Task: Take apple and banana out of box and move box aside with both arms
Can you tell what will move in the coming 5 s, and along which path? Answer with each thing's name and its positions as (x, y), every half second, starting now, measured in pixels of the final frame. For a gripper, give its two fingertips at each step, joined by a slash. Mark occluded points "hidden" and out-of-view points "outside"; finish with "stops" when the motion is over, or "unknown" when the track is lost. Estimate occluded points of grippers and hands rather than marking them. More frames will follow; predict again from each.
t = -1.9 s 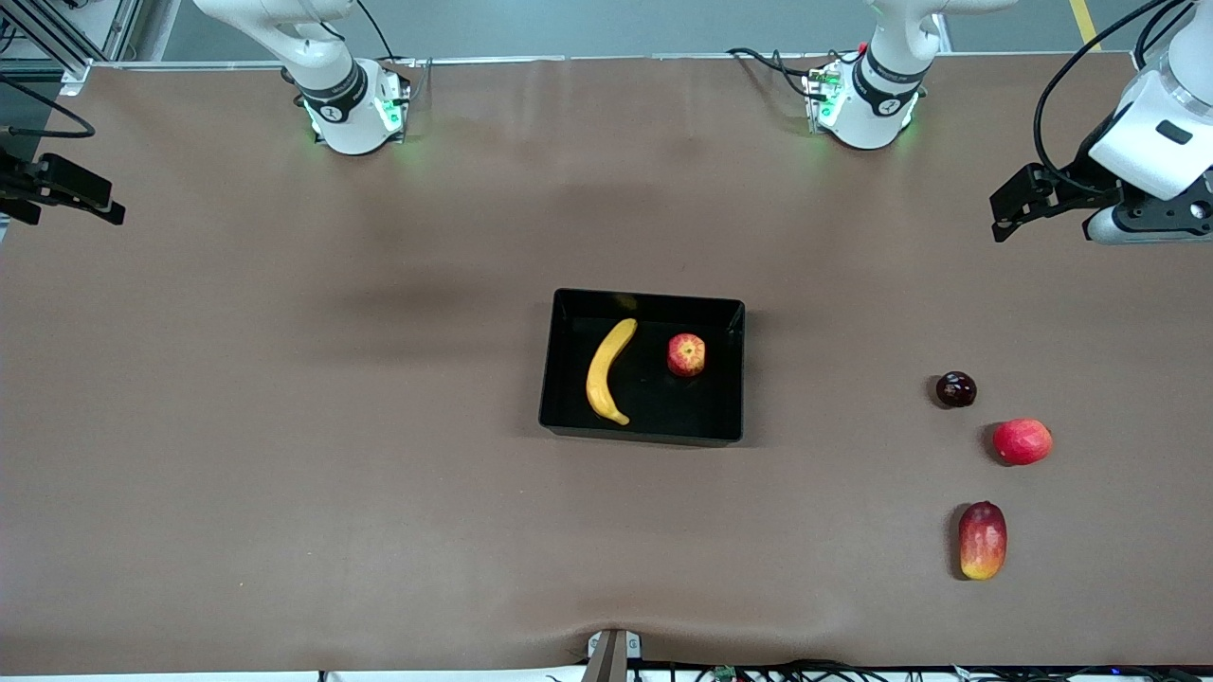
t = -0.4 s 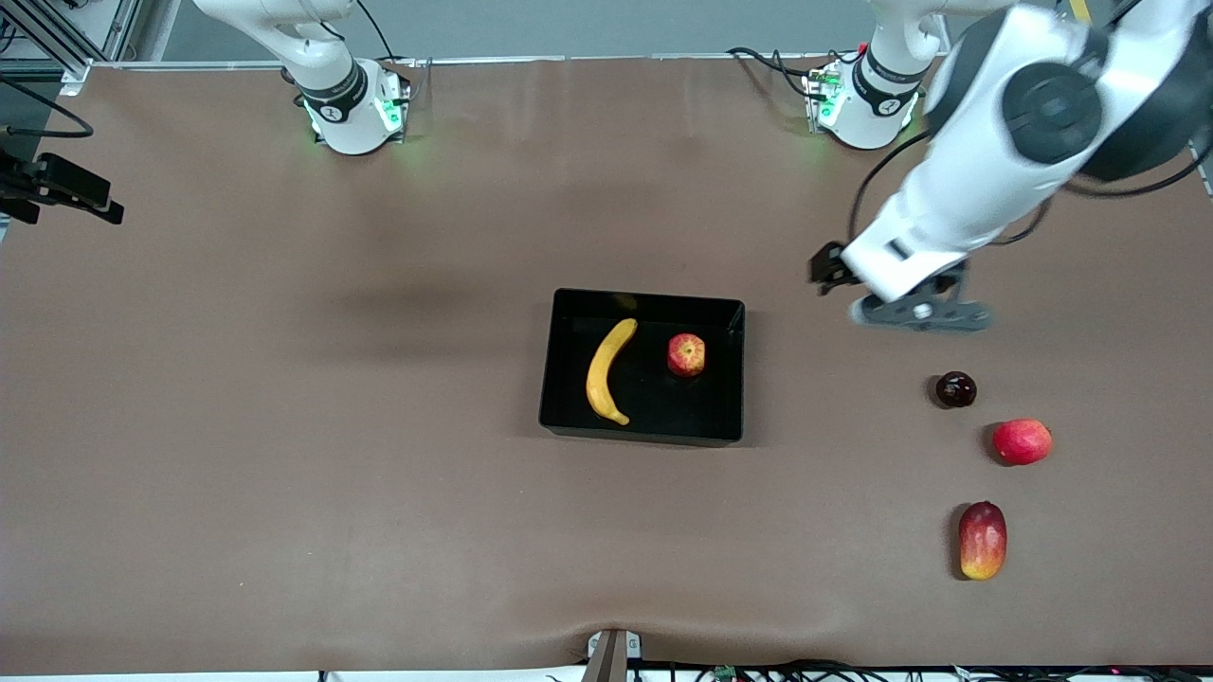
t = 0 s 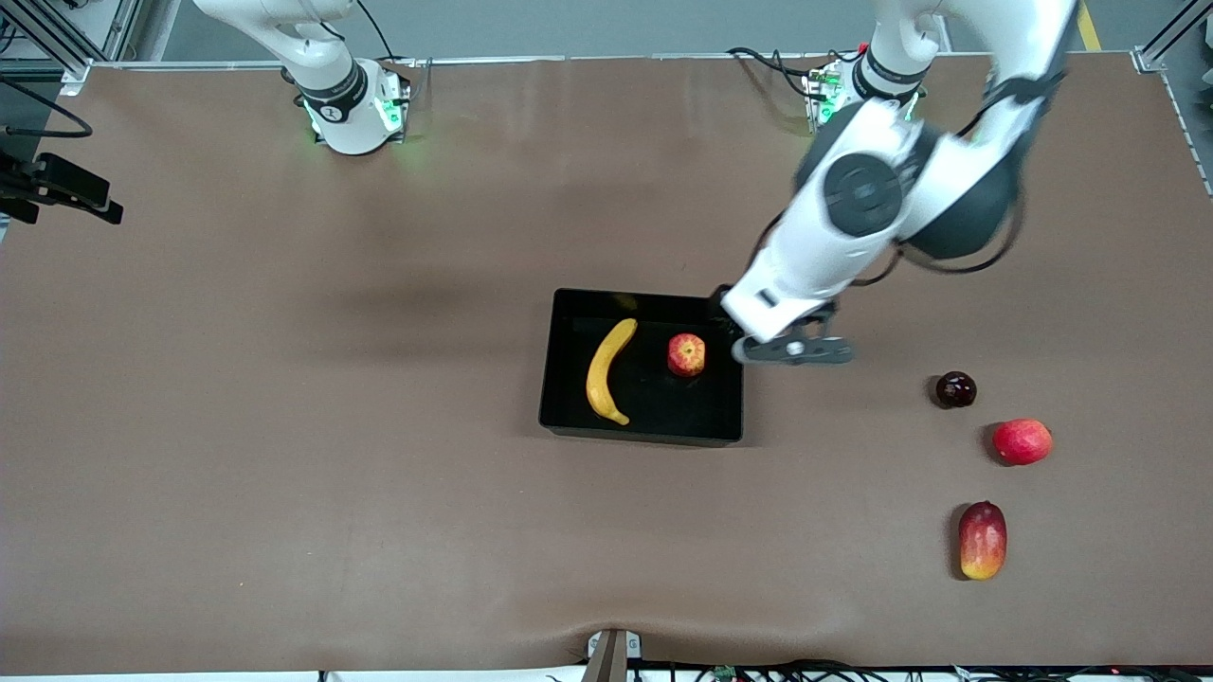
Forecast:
red-yellow apple: (686, 354) hidden hidden hidden (690, 366) hidden hidden (891, 435) stops
robot's left gripper: (724, 322)/(786, 325) (666, 346)/(720, 343) (660, 356)/(710, 352) (663, 352)/(697, 351) (669, 372)/(706, 372) (793, 407)/(837, 407) (881, 427)/(922, 427) (875, 433)/(911, 432) (874, 435)/(927, 434) (837, 423)/(896, 425) (675, 364)/(732, 365)

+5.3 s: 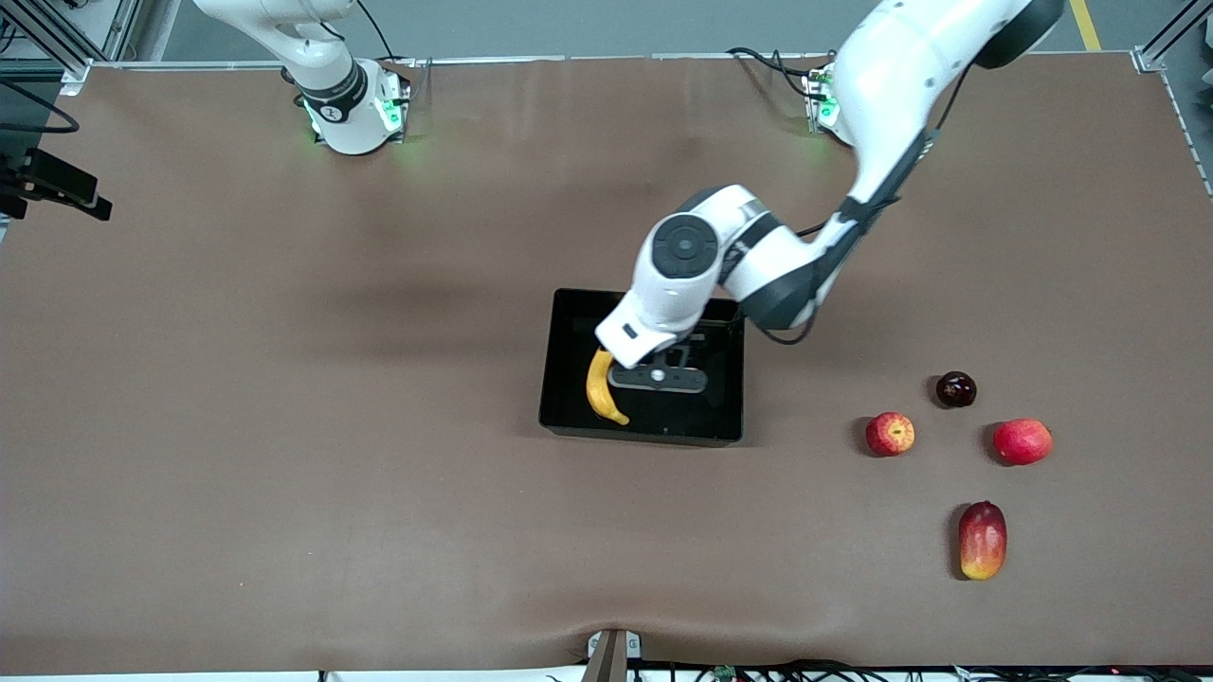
yellow banana: (605, 371) (605, 371) (605, 371) (634, 383) (682, 401) (821, 460) (904, 494) (919, 510) (917, 512) (917, 501) (919, 497)
black box: (643, 366) (643, 366) (643, 366) (642, 362) (641, 360) (641, 360) (641, 360) (641, 360) (639, 361) (635, 363) (596, 374)
robot's left gripper: (621, 354)/(676, 358) (587, 354)/(636, 359) (590, 359)/(628, 363) (598, 361)/(617, 363) (654, 377)/(677, 380) (810, 431)/(834, 438) (901, 455)/(922, 468) (914, 480)/(932, 495) (908, 485)/(925, 500) (908, 474)/(925, 488) (904, 464)/(933, 488)
robot's right gripper: (27, 211)/(106, 212) (25, 214)/(104, 216) (33, 222)/(110, 224) (35, 235)/(108, 240) (105, 251)/(170, 254) (308, 291)/(367, 300) (418, 336)/(471, 341) (484, 357)/(533, 364) (526, 359)/(559, 361) (539, 365)/(542, 365) (504, 366)/(507, 366)

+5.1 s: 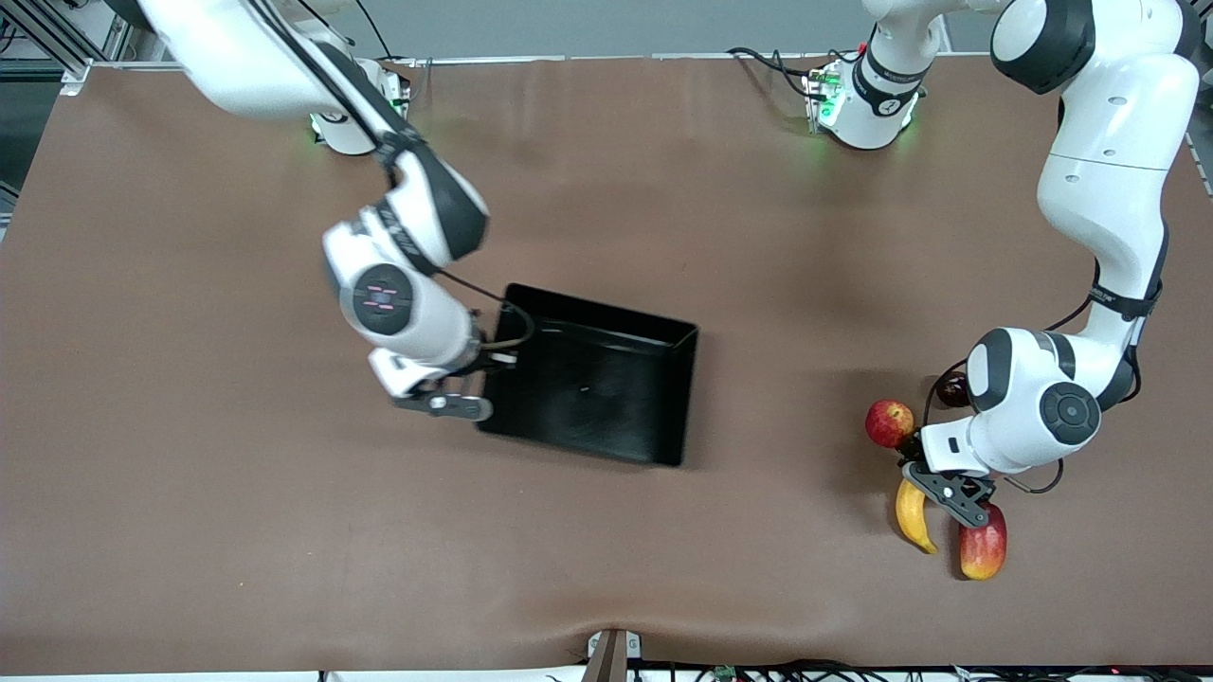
black box: (589, 375) (449, 358) (376, 357) (304, 355) (261, 355) stops
robot's left gripper: (904, 463)/(937, 490) (924, 465)/(972, 501) (943, 458)/(1001, 487) (970, 423)/(1040, 436) (1011, 371)/(1089, 377) (1032, 302)/(1116, 301) (1036, 258)/(1120, 253) (1038, 248)/(1122, 244) (1024, 234)/(1107, 233) stops
robot's right gripper: (489, 367)/(492, 367) (340, 362)/(344, 362) (192, 353)/(195, 352) (146, 353)/(149, 352) (161, 359)/(167, 359) (118, 381)/(159, 377) outside/(53, 370) (1, 277)/(81, 271) (11, 197)/(92, 200) outside/(72, 201) outside/(76, 208)

